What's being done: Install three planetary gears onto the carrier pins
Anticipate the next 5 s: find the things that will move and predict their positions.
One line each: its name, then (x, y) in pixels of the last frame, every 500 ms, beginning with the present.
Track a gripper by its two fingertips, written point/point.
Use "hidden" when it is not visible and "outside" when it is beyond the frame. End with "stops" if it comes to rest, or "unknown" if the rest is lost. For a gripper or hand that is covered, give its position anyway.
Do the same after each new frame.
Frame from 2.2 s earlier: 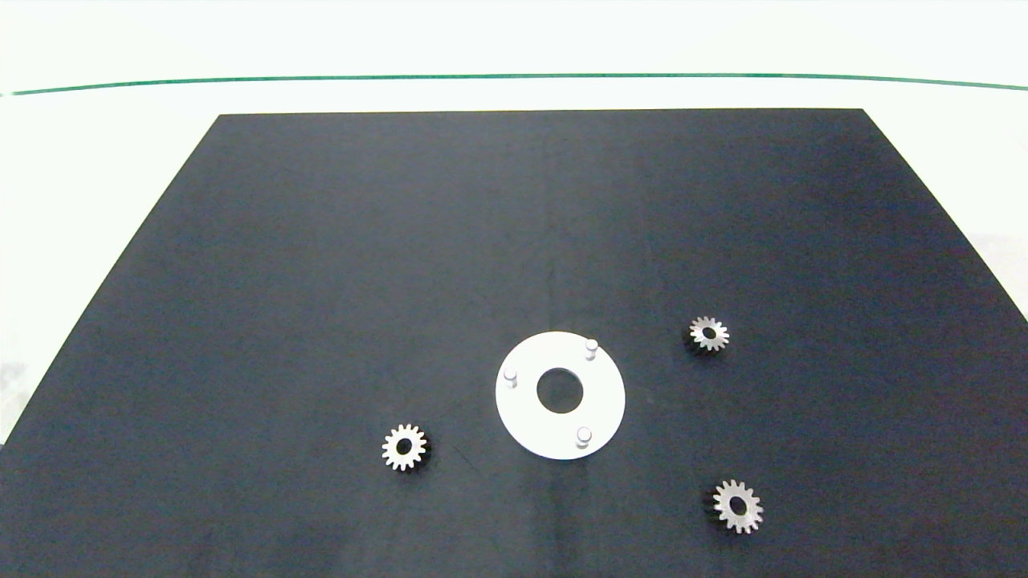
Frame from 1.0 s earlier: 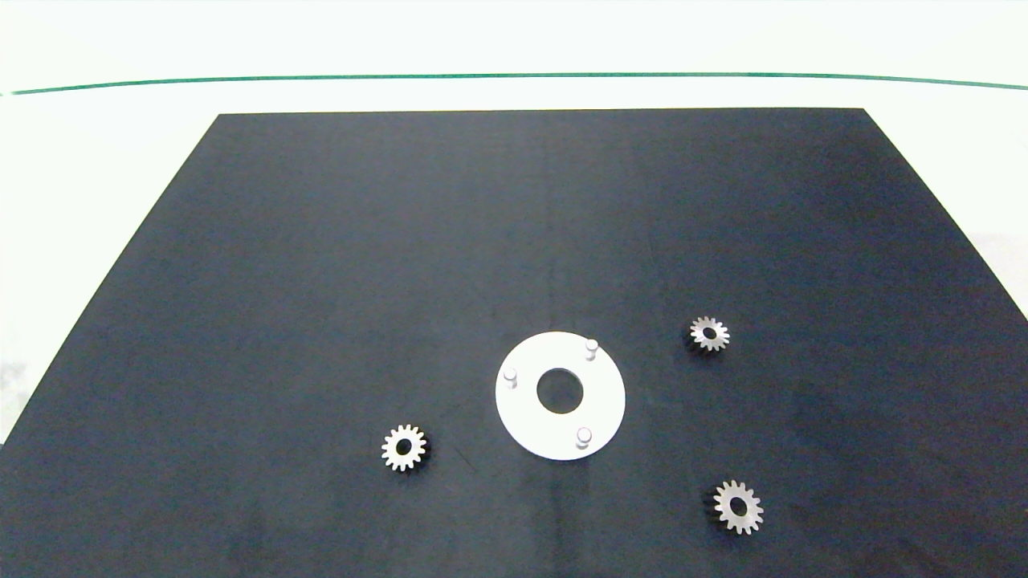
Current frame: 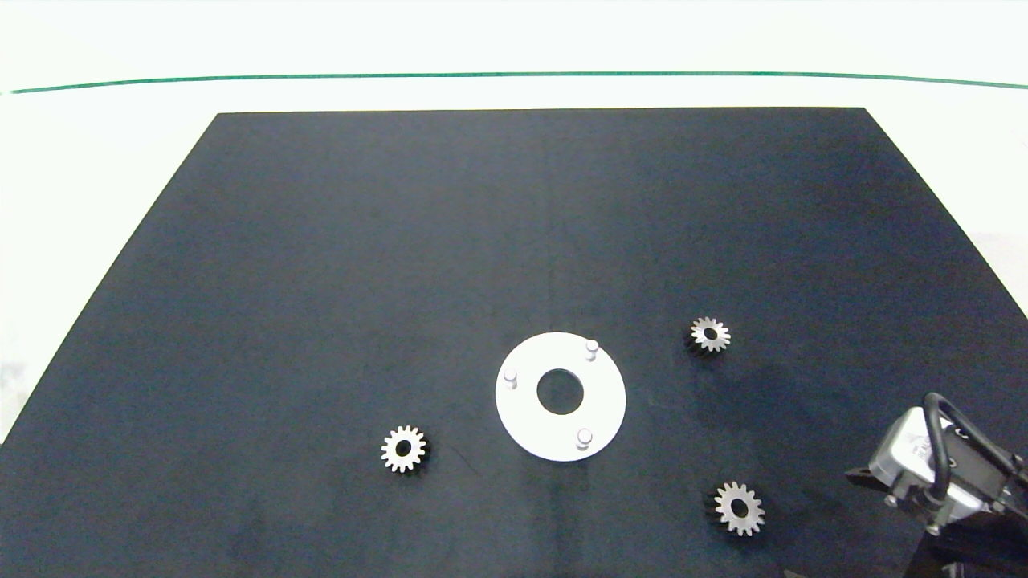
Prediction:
small silver gear: (737, 507) (737, 507) (737, 507) (737, 507) (737, 507) (737, 507) (737, 507) (738, 506) (746, 484) (727, 457) (670, 427)
robot's right gripper: (798, 572)/(856, 475) (734, 559)/(792, 474) (708, 559)/(765, 479) (700, 541)/(748, 478) (705, 535)/(745, 484) (709, 525)/(740, 486) (713, 514)/(735, 488) (718, 509)/(732, 493) (729, 487)/(744, 470) (712, 462)/(726, 443) (661, 431)/(675, 412)

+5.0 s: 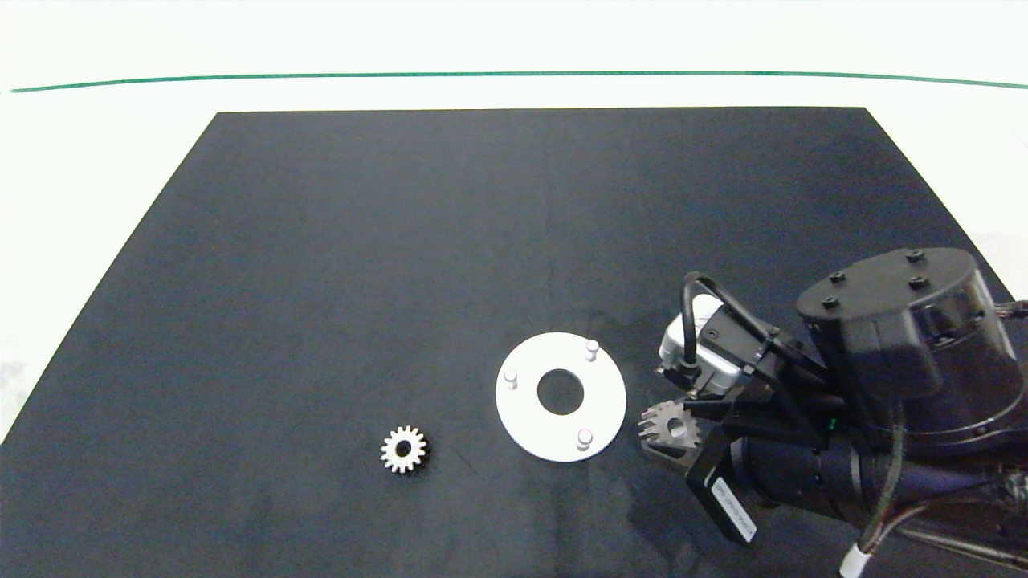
small silver gear: (670, 427) (625, 439) (607, 438) (594, 434) (584, 429) (582, 433) stops
robot's right gripper: (661, 431)/(675, 412) (612, 447)/(627, 428) (594, 443)/(608, 424) (581, 437)/(595, 418) (572, 434)/(586, 416) (571, 437)/(584, 419) (547, 470)/(609, 390) (586, 445)/(655, 366) (759, 373)/(842, 330) (725, 345)/(801, 313) (691, 348)/(762, 315)

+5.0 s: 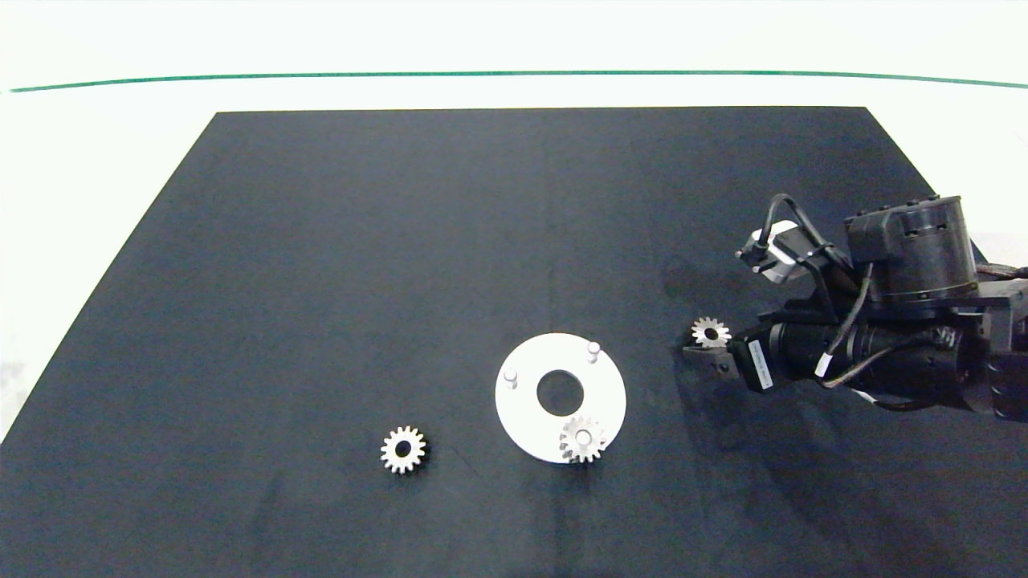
small silver gear: (708, 336) (708, 336) (708, 336) (707, 336) (707, 336) (707, 336) (707, 337) (687, 324) (662, 313) (630, 332) (613, 337)
robot's right gripper: (691, 348)/(762, 315) (684, 348)/(749, 317) (684, 346)/(738, 321) (682, 343)/(725, 323) (686, 338)/(718, 323) (692, 337)/(714, 327) (696, 336)/(708, 331) (686, 336)/(696, 332) (652, 311)/(663, 304) (620, 334)/(630, 327) (604, 337)/(614, 330)

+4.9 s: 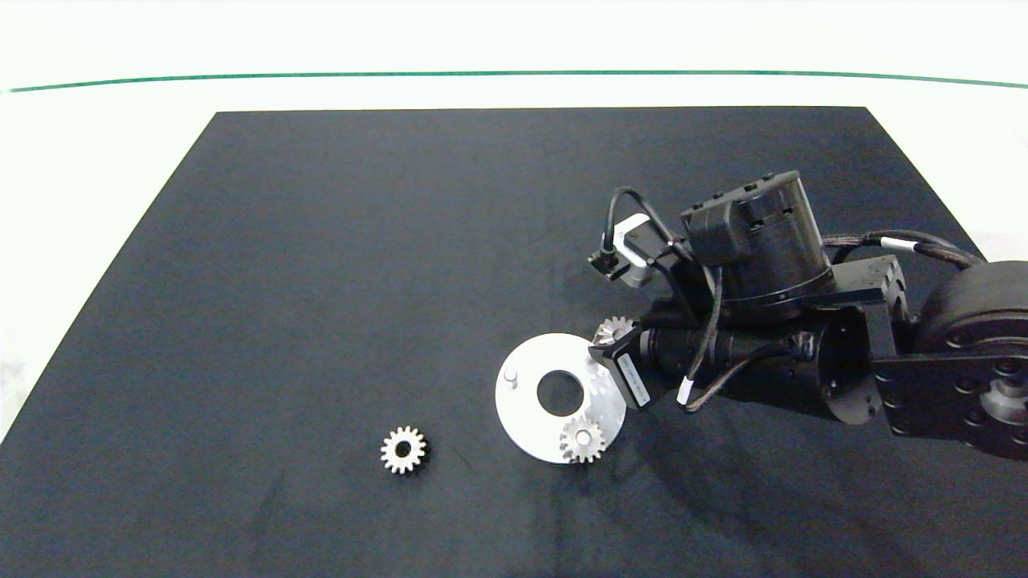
small silver gear: (615, 337) (606, 339) (601, 341) (596, 342) (594, 338) (593, 339) (592, 341) (591, 344) (592, 343) (594, 340) (599, 333)
robot's right gripper: (606, 338)/(616, 331) (597, 340)/(607, 333) (592, 343)/(601, 336) (588, 343)/(597, 337) (587, 338)/(597, 331) (587, 339)/(597, 333) (585, 339)/(595, 333) (586, 346)/(596, 340) (585, 344)/(594, 338) (588, 342)/(597, 336) (595, 332)/(604, 325)

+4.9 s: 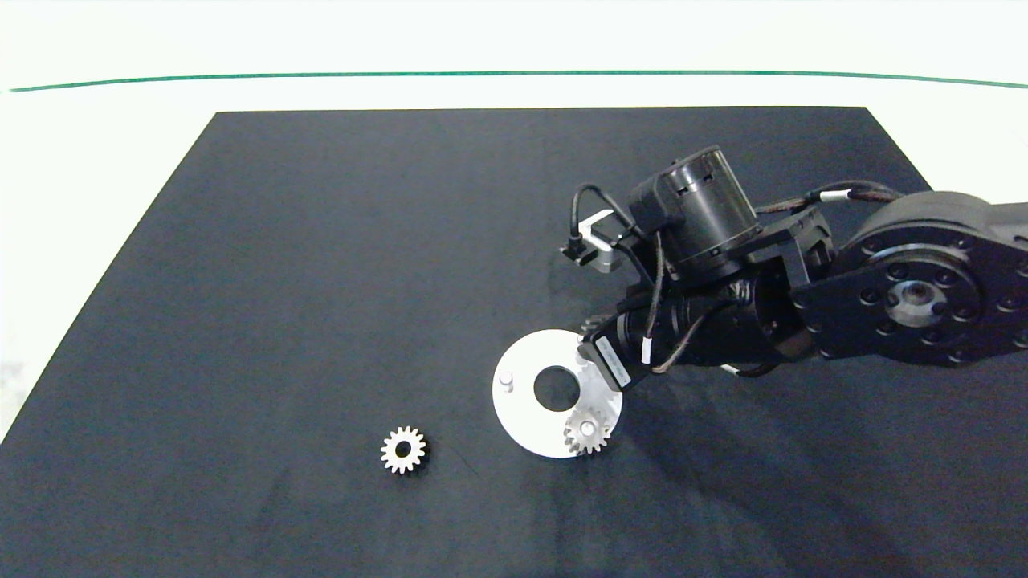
small silver gear: (598, 336) (603, 327) (595, 324) (584, 334) stops
robot's right gripper: (592, 338)/(602, 331) (604, 328)/(613, 321) (592, 324)/(601, 317) (580, 332)/(589, 325) (584, 337)/(593, 329) (578, 340)/(586, 333) (571, 334)/(579, 327) (571, 338)/(580, 331) (570, 337)/(578, 330) (572, 335)/(581, 328) (578, 330)/(587, 323)

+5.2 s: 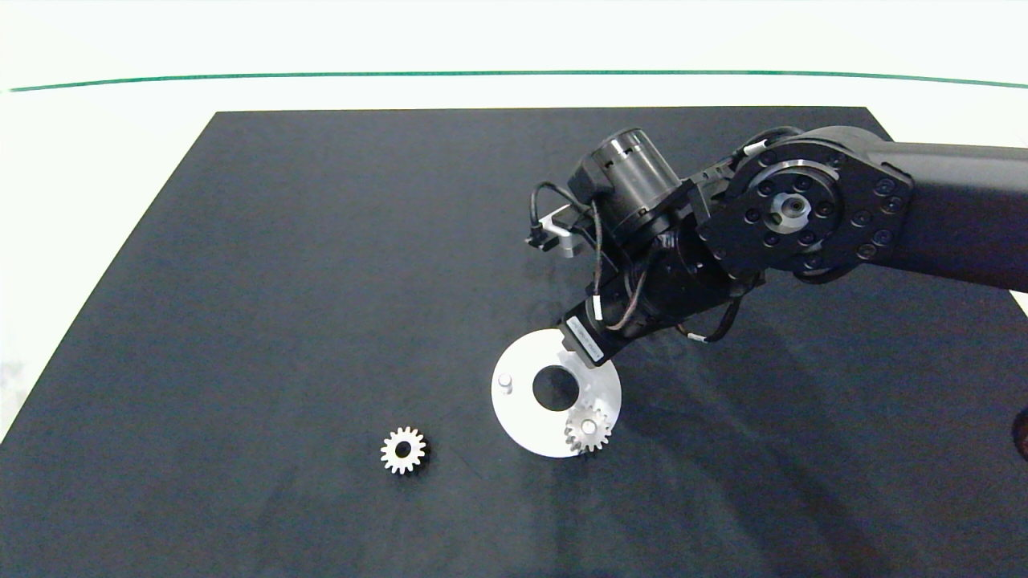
robot's left gripper: outside outside outside outside outside outside outside outside outside (68, 502)/outside (143, 512)/outside
robot's right gripper: (577, 330)/(586, 323) (572, 333)/(581, 326) (573, 337)/(581, 330) (573, 339)/(581, 333) (544, 361)/(605, 312) (545, 363)/(607, 313) (588, 347)/(661, 286) (810, 312)/(915, 242) outside outside outside

